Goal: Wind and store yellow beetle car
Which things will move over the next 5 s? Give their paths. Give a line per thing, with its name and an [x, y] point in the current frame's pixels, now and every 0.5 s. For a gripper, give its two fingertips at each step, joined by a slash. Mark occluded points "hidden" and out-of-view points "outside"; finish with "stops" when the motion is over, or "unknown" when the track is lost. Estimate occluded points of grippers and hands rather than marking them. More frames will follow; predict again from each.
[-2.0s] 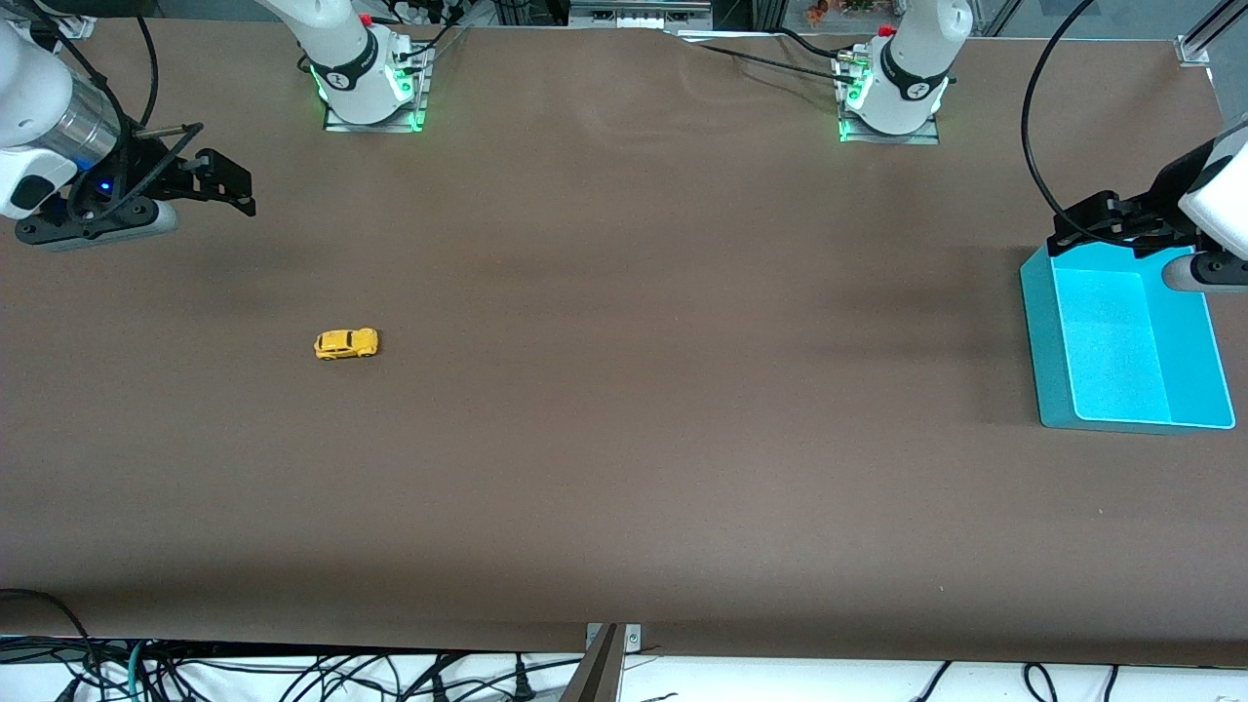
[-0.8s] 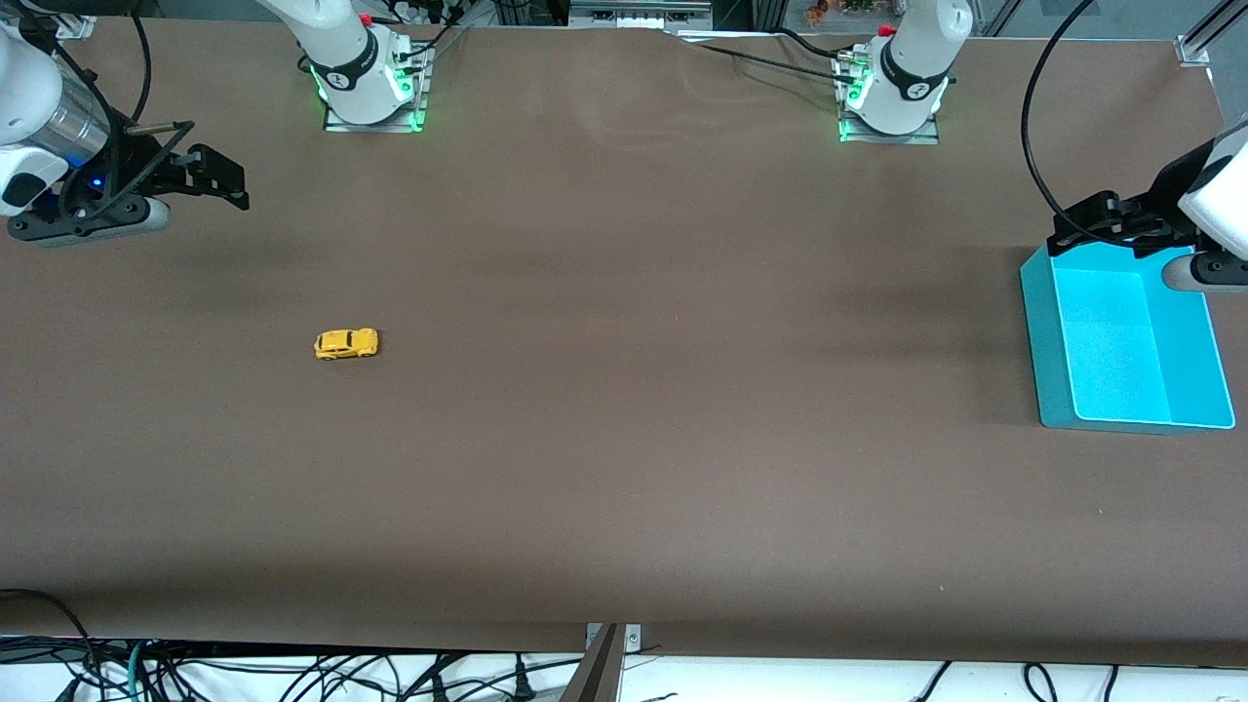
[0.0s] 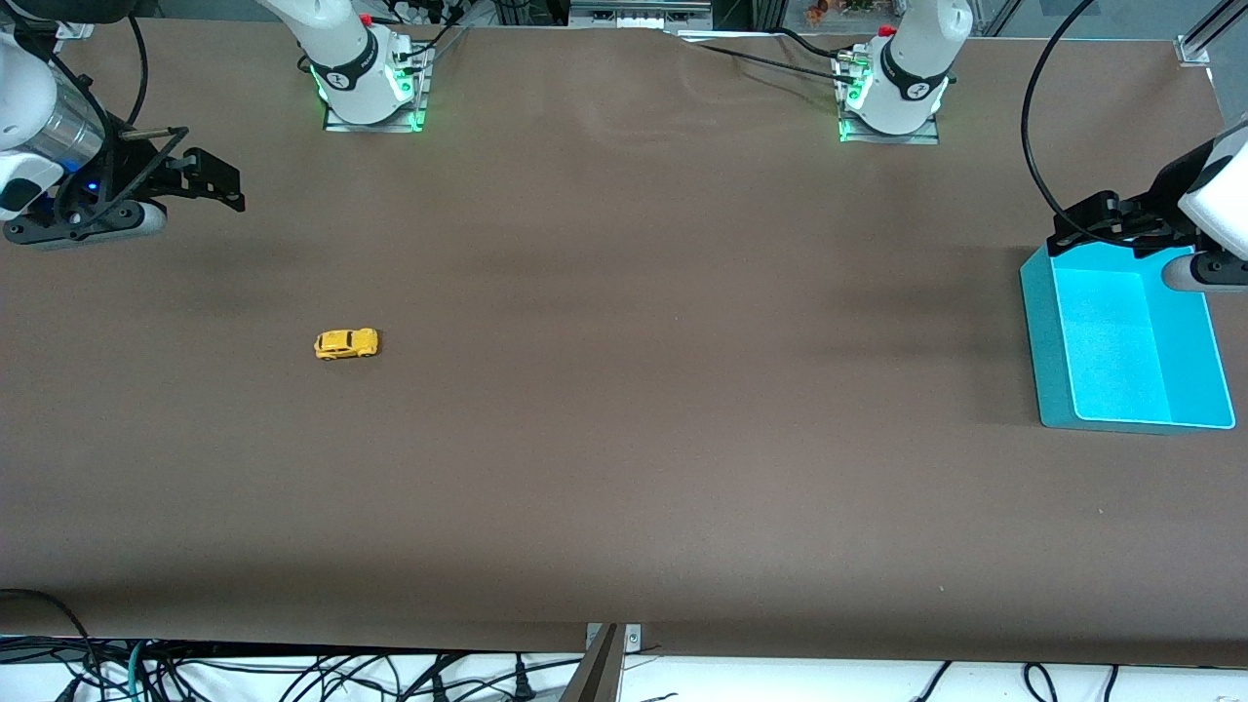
robot's right gripper: [167, 216]/[239, 205] [171, 220]/[242, 209] [170, 222]/[241, 211] [229, 279]/[289, 252] [292, 322]/[325, 276] [315, 367]/[324, 317] [328, 370]/[335, 322] [331, 368]/[338, 322] [344, 356]/[347, 333] [350, 356]/[353, 333] [325, 357]/[327, 334]

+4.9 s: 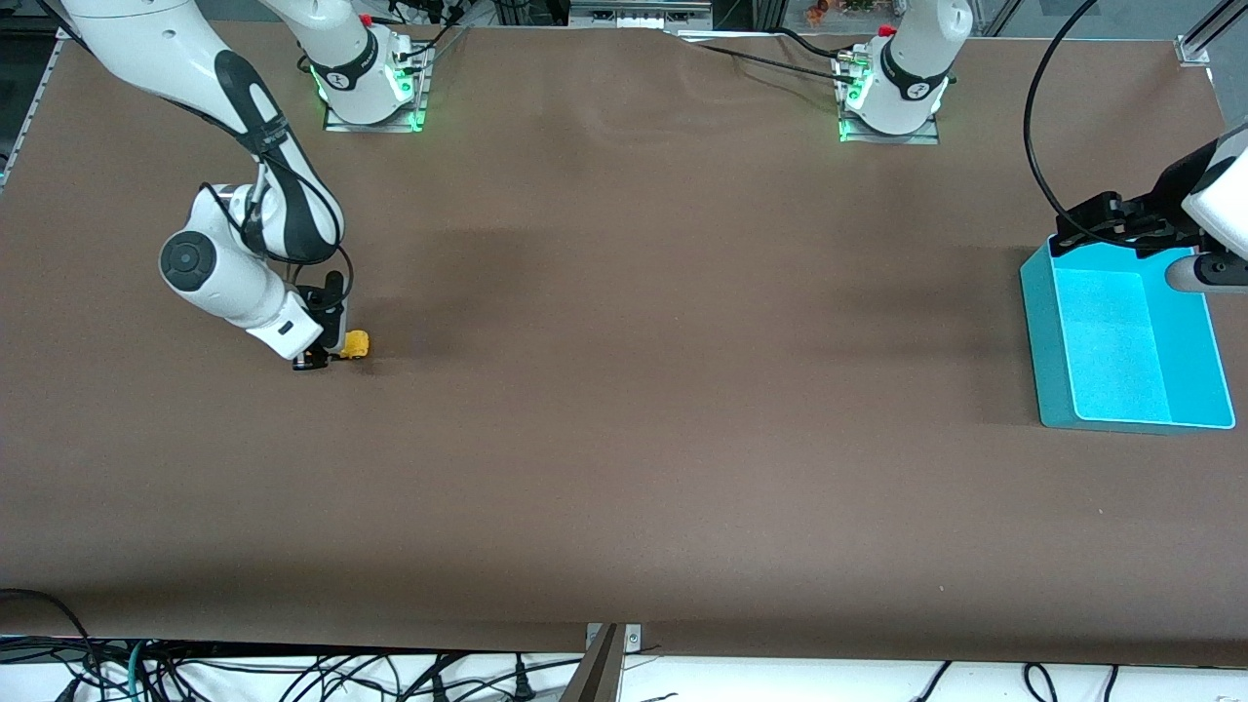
yellow toy beetle car: [337, 345] [297, 345] [257, 344] [250, 343] [357, 346] [471, 348] [657, 356] [851, 365] [949, 369] [978, 371] [981, 371]
robot's left gripper: [1056, 247]/[1133, 249] [1056, 247]/[1134, 249] [1055, 249]/[1132, 250] [1055, 249]/[1132, 251] [1055, 249]/[1132, 251] [1055, 249]/[1132, 251] [1055, 249]/[1133, 251] [1041, 247]/[1118, 262] [1011, 244]/[1073, 288] [998, 233]/[1037, 287] [995, 250]/[1015, 308]
robot's right gripper: [333, 357]/[335, 334] [291, 357]/[293, 335] [245, 355]/[248, 333] [243, 355]/[246, 332] [258, 361]/[261, 315] [271, 380]/[269, 333] [227, 398]/[237, 345] [186, 354]/[223, 297] [172, 298]/[234, 255] [159, 241]/[228, 218] [143, 208]/[215, 194]

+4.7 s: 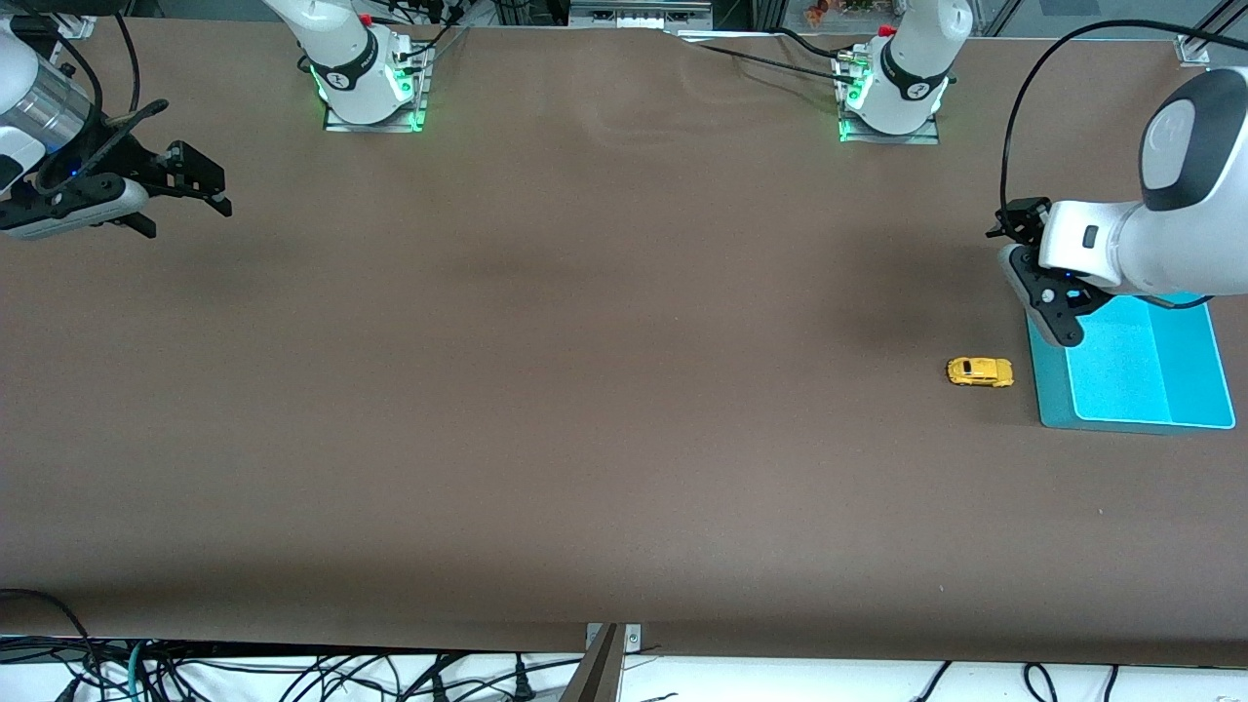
yellow toy beetle car: [981, 371] [981, 371] [981, 371] [981, 371] [981, 371] [981, 371] [981, 371] [981, 371] [983, 376] [998, 376] [1039, 369]
robot's left gripper: [996, 233]/[1030, 288] [997, 258]/[1013, 316] [1020, 283]/[1032, 339] [1002, 304]/[1017, 356] [999, 323]/[1015, 373] [990, 335]/[1005, 383] [986, 344]/[996, 392] [981, 352]/[989, 395] [982, 364]/[986, 386] [989, 366]/[993, 389] [1043, 356]/[1045, 382]
robot's right gripper: [156, 232]/[226, 212] [137, 206]/[211, 193] stops

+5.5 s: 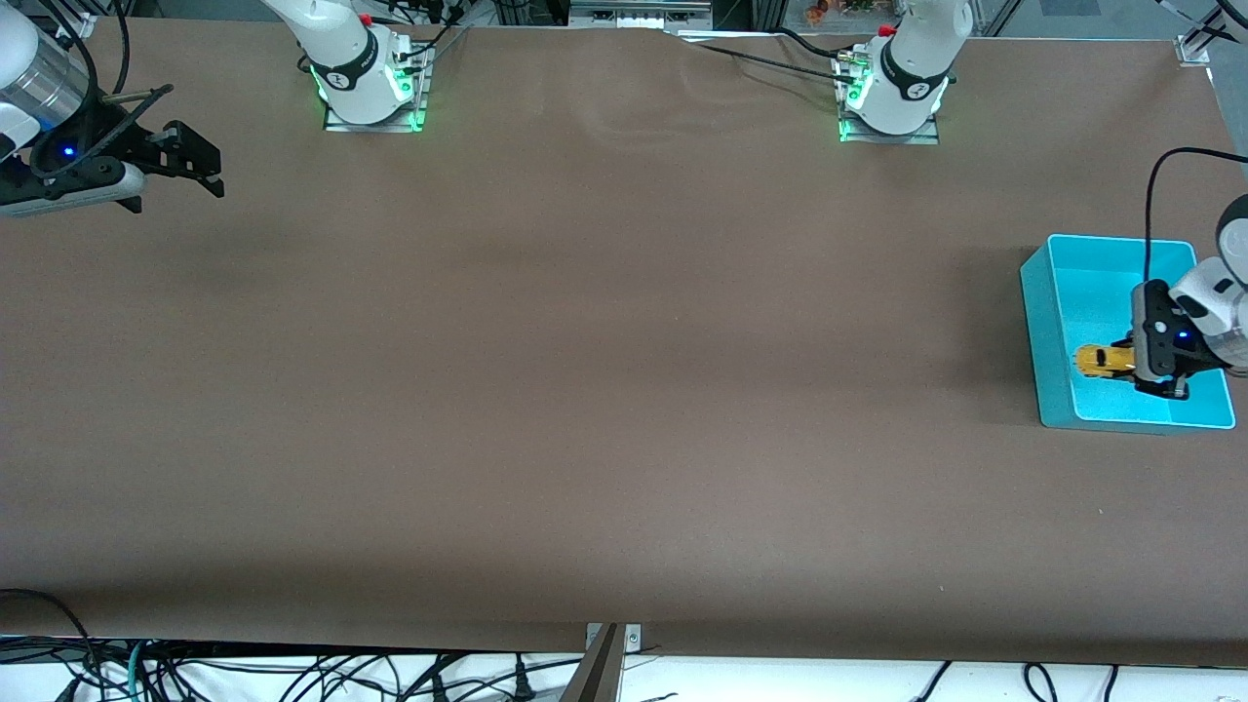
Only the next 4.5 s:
yellow toy beetle car: [1110, 361] [1134, 359] [1117, 364] [1102, 369] stops
robot's left gripper: [1118, 349]/[1120, 375] [1143, 350]/[1142, 374] [1127, 360]/[1125, 384] [1107, 358]/[1106, 381] [1109, 351]/[1106, 386] [1125, 316]/[1128, 371] [1111, 293]/[1133, 355] [1049, 288]/[1104, 341] [1008, 279]/[1082, 303] [1013, 280]/[1085, 286]

